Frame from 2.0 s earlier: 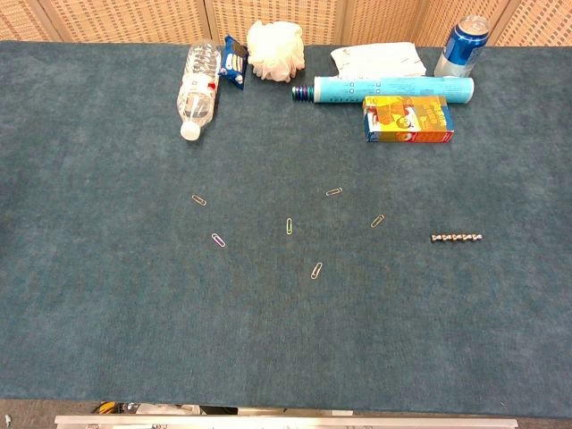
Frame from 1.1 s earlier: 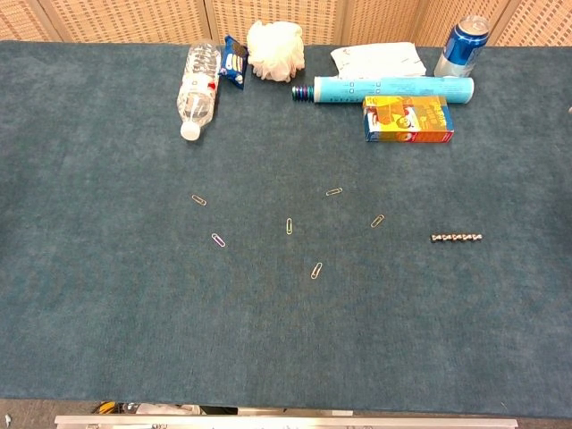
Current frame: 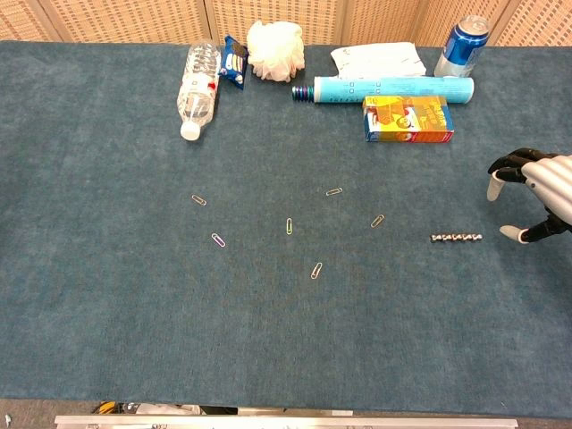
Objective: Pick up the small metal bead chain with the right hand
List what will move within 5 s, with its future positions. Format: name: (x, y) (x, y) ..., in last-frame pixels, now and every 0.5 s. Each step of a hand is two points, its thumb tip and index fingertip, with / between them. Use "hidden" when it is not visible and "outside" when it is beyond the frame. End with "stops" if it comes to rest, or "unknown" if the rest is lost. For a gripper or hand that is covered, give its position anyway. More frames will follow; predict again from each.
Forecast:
right robot hand: (501, 229)/(492, 198) (491, 232)/(481, 211) (488, 242)/(478, 221) (484, 246)/(476, 228) (476, 245)/(469, 229) (476, 243)/(469, 229) (474, 244)/(468, 231) (474, 242)/(469, 231) (474, 242)/(470, 232) (475, 239)/(472, 229) (472, 228)/(469, 218)

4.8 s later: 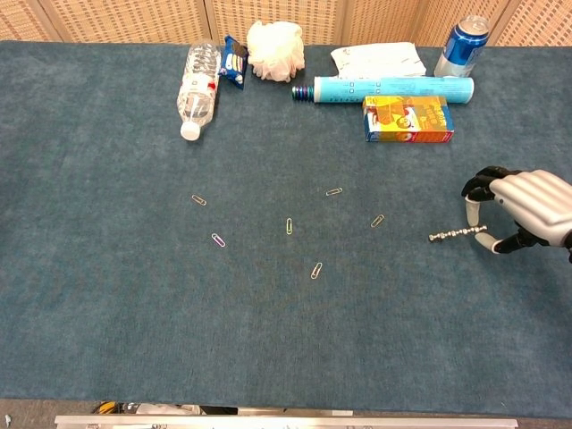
metal bead chain: (458, 233) (449, 217) (426, 202) (403, 206) (391, 186) (375, 177) (364, 175) (380, 177) (406, 185) (414, 190) (422, 195)
gold paper clip: (377, 221) (377, 221) (377, 221) (380, 216) (368, 197) (350, 189) (338, 188) (354, 190) (380, 197) (390, 201) (400, 205)
silver paper clip: (334, 191) (334, 191) (334, 191) (334, 191) (334, 191) (335, 191) (337, 190) (353, 191) (379, 197) (389, 202) (400, 206)
right robot hand: (476, 235)/(474, 224) (467, 218)/(463, 207) (443, 202)/(439, 191) (420, 205)/(415, 194) (407, 184)/(402, 174) (390, 174)/(385, 164) (377, 172)/(373, 162) (394, 174)/(389, 165) (416, 181)/(412, 172) outside outside

